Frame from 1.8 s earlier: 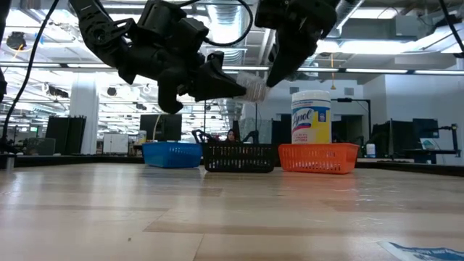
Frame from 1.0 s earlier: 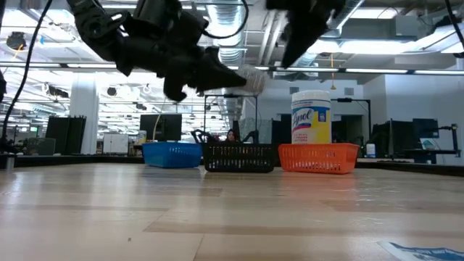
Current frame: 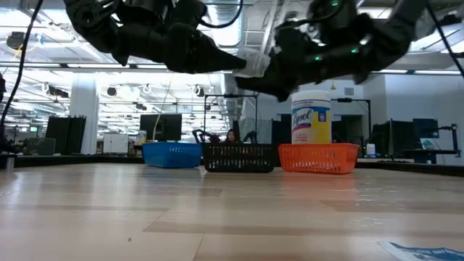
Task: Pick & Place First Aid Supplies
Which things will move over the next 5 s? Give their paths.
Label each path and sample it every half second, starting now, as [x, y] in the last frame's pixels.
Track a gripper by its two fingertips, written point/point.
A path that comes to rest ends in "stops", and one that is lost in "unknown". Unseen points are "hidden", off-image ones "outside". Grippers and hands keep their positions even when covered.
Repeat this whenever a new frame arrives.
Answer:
wrapped white gauze roll: [252, 63] [248, 69] [244, 76] [240, 82] [240, 82] [240, 82] [242, 84] [242, 88] hidden hidden hidden
robot's left gripper: [243, 63]/[243, 63] [237, 82]/[237, 83] [234, 84]/[234, 84] [236, 82]/[236, 82] [238, 76]/[238, 77] [237, 80]/[237, 81] [235, 84]/[235, 84] [233, 87]/[233, 87] [226, 126]/[226, 127] [235, 102]/[236, 105] [235, 77]/[236, 79]
robot's right gripper: [236, 80]/[237, 85] [226, 97]/[228, 103] [230, 103]/[232, 108] [239, 89]/[241, 95] [243, 99]/[245, 104] [237, 88]/[239, 93] [239, 92]/[239, 92] [252, 113]/[253, 114] [256, 117]/[256, 118] [256, 117]/[256, 119] [271, 113]/[269, 117]

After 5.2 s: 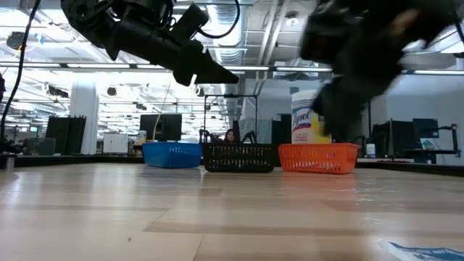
blue and white bandage packet: hidden hidden hidden hidden [340, 120] [269, 106] [247, 104] [246, 99] [244, 96] [240, 100] [220, 109]
robot's left gripper: [235, 78]/[236, 79] [235, 79]/[236, 80] [235, 79]/[236, 80] [235, 79]/[236, 80] [235, 78]/[236, 79] [234, 81]/[236, 80] [236, 85]/[238, 81] [234, 88]/[236, 85] [235, 87]/[237, 84] [236, 85]/[236, 85] [223, 96]/[223, 96]
robot's right gripper: [329, 123]/[319, 134] outside outside outside [312, 95]/[312, 95] [283, 118]/[283, 118] [260, 110]/[260, 110] [262, 109]/[262, 109] [254, 98]/[254, 98] [250, 104]/[252, 103] [257, 122]/[262, 120]

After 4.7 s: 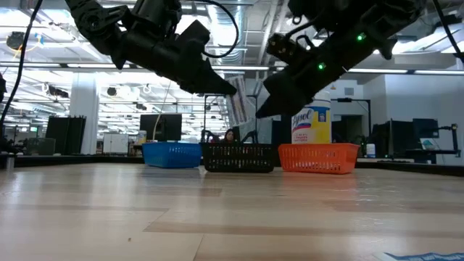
blue and white bandage packet: [238, 101] [208, 114] [182, 126] [178, 132] hidden hidden hidden hidden hidden hidden hidden
robot's left gripper: [234, 90]/[234, 90] [187, 104]/[187, 104] [178, 122]/[178, 122] [175, 128]/[177, 128] [167, 126]/[172, 127] [191, 112]/[194, 113] [202, 107]/[204, 106] [203, 105]/[206, 102] [204, 95]/[205, 90] stops
robot's right gripper: [257, 115]/[260, 113] [257, 124]/[262, 122] [257, 123]/[262, 122] [257, 123]/[262, 122] [255, 125]/[260, 123] [240, 111]/[243, 112] [224, 73]/[225, 76] [245, 12]/[240, 38] [423, 72]/[368, 110] outside outside

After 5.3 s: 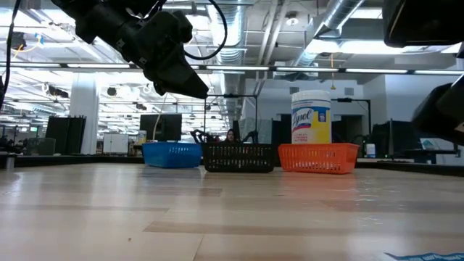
blue and white bandage packet: [425, 258] [425, 258] [436, 257] [335, 199] [233, 140] [230, 146] [221, 139] [210, 130] [210, 130] [202, 109] [185, 124]
robot's left gripper: [204, 95]/[205, 90] [204, 95]/[204, 90] [204, 95]/[204, 90] [204, 93]/[204, 88] [209, 111]/[207, 105] [218, 126]/[216, 119] [217, 130]/[215, 123] [217, 130]/[214, 126] [216, 128]/[216, 128] [208, 111]/[209, 111] [185, 117]/[185, 117]
robot's right gripper: outside outside outside [336, 149]/[336, 149] [255, 119]/[255, 119] [250, 127]/[250, 127] [242, 122]/[242, 122] [233, 114]/[233, 114] [232, 122]/[236, 120] [230, 132]/[237, 131] [228, 131]/[235, 130]

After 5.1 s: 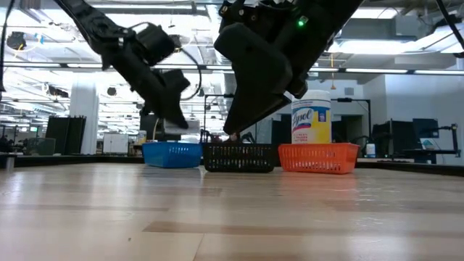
robot's left gripper: [185, 126]/[185, 126] [179, 149]/[181, 149] [188, 110]/[190, 109] [182, 51]/[183, 47] [154, 42]/[153, 37] [139, 57]/[136, 53] [137, 42]/[134, 38] [138, 30]/[135, 25] [145, 50]/[143, 47] [136, 29]/[132, 23] [130, 41]/[126, 36]
robot's right gripper: [228, 131]/[235, 130] [228, 131]/[235, 130] [210, 121]/[218, 123] [228, 105]/[234, 109] [295, 9]/[294, 10] [322, 10]/[322, 11] [349, 36]/[344, 42] [349, 66]/[343, 71] [366, 63]/[359, 68] [380, 56]/[371, 62] [381, 51]/[372, 56]

